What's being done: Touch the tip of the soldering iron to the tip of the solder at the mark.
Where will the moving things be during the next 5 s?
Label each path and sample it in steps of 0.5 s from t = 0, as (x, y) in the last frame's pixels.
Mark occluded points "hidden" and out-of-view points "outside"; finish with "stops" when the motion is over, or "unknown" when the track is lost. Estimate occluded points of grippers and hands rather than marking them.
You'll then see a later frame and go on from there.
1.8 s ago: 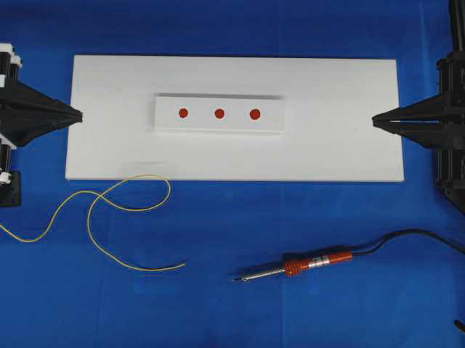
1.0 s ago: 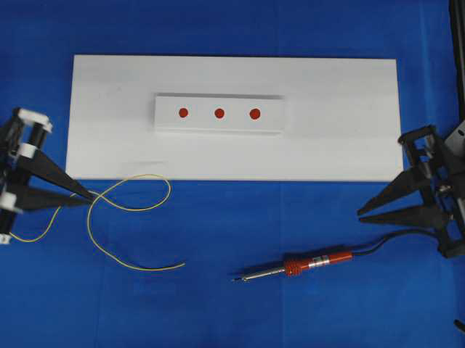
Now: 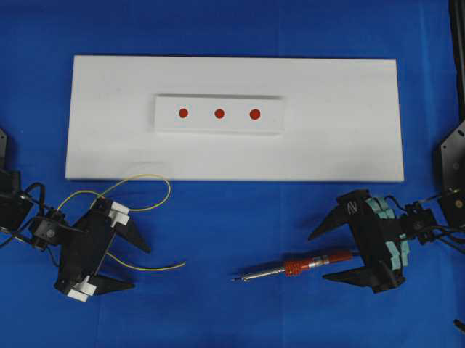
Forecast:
red soldering iron: (298, 266) (301, 267) (305, 268) (304, 236) (300, 184) (296, 131) (292, 113) (289, 113) (274, 113) (256, 113) (248, 111)
yellow solder wire: (100, 217) (101, 218) (102, 218) (102, 207) (101, 190) (101, 172) (100, 164) stops
robot's left gripper: (128, 267) (126, 262) (132, 268) (137, 255) (138, 183) (131, 115) (140, 118) (149, 122) stops
robot's right gripper: (329, 258) (317, 262) (316, 265) (330, 252) (328, 184) (314, 120) (308, 113) (307, 115) (298, 112) (268, 110) (257, 107)

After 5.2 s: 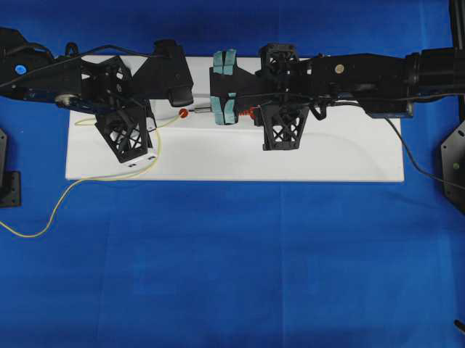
red soldering iron: (246, 111) (243, 111) (243, 111) (243, 111) (243, 111) (243, 111) (243, 111) (243, 111) (243, 111) (247, 104) (265, 97)
yellow solder wire: (102, 164) (102, 164) (102, 164) (102, 164) (102, 164) (102, 164) (101, 164) (98, 163) (91, 162) stops
robot's left gripper: (149, 123) (149, 123) (149, 123) (149, 123) (149, 123) (149, 123) (149, 123) (144, 122) (104, 118) (101, 118) (100, 119)
robot's right gripper: (256, 107) (254, 107) (254, 107) (254, 107) (254, 107) (254, 107) (254, 107) (254, 107) (254, 107) (254, 104) (292, 98)

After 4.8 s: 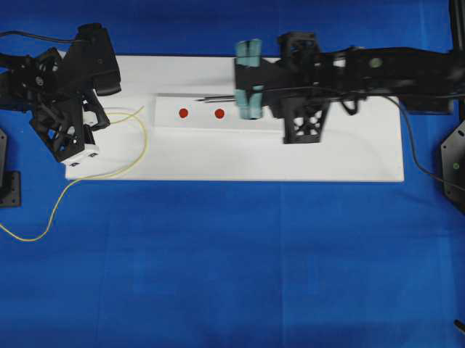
red soldering iron: (259, 97) (273, 96) (283, 95) (286, 95) (286, 97) (285, 103) (282, 109) (278, 111) stops
yellow solder wire: (86, 162) (91, 161) (101, 162) (112, 162) stops
robot's left gripper: (101, 118) (102, 119) (154, 116) (190, 126) stops
robot's right gripper: (273, 97) (294, 97) (296, 95) (301, 95) (301, 95) (301, 97) (297, 110) (292, 111) stops

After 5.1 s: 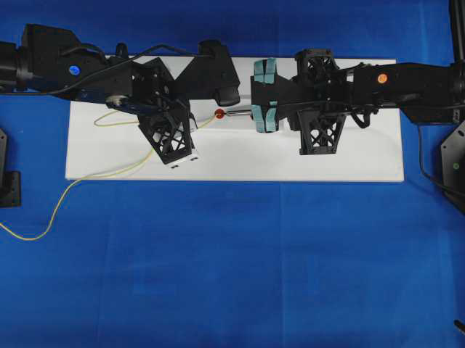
red soldering iron: (277, 112) (277, 112) (277, 112) (277, 112) (277, 112) (280, 110) (300, 101) (310, 98) (317, 96) (321, 97) (322, 99)
yellow solder wire: (113, 162) (113, 162) (113, 162) (113, 162) (105, 163) (99, 164) (98, 164) (105, 163) (115, 162) (124, 162) (125, 162)
robot's left gripper: (187, 125) (188, 125) (188, 125) (188, 125) (161, 122) (139, 120) (136, 121) (142, 120) (202, 122) (224, 128) (225, 126)
robot's right gripper: (291, 110) (291, 110) (291, 110) (291, 110) (291, 110) (291, 110) (311, 100) (324, 100) (334, 96) (337, 98) (338, 99)

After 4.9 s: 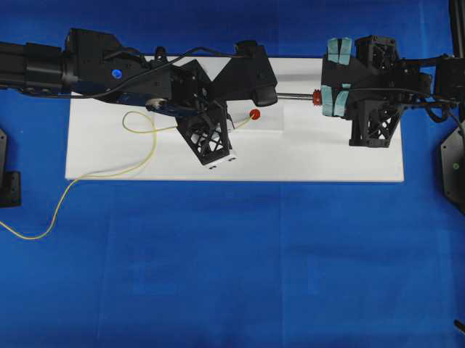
red soldering iron: (322, 98) (322, 102) (319, 109) stops
yellow solder wire: (125, 162) (125, 162) (125, 162) (125, 162) (125, 162) (125, 162) (125, 162) (125, 162) (124, 162) (117, 162) (111, 163)
robot's left gripper: (226, 126) (225, 125) (225, 125) (225, 125) (225, 126) (225, 126) (225, 126) (225, 126) (225, 126) (196, 121) (179, 120)
robot's right gripper: (338, 98) (338, 105) (332, 115) stops

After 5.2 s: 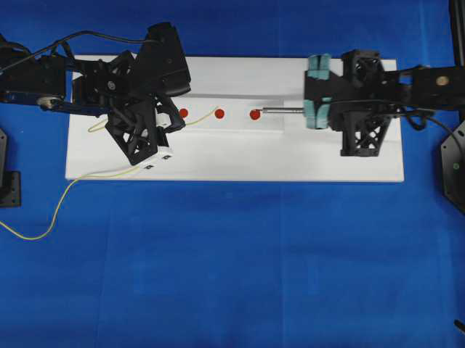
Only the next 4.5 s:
red soldering iron: (319, 111) (354, 103) (353, 107) (343, 181) (330, 238) (315, 252) (312, 255) stops
yellow solder wire: (110, 163) (108, 164) (108, 165) (105, 195) (103, 220) stops
robot's left gripper: (177, 121) (168, 122) (166, 124) (149, 213) (146, 273) (147, 269) (148, 269) (138, 202) (94, 121) (46, 124)
robot's right gripper: (332, 111) (369, 105) (366, 111) (359, 188) (343, 242) (324, 251) (324, 251) (338, 172) (390, 89) (389, 123)

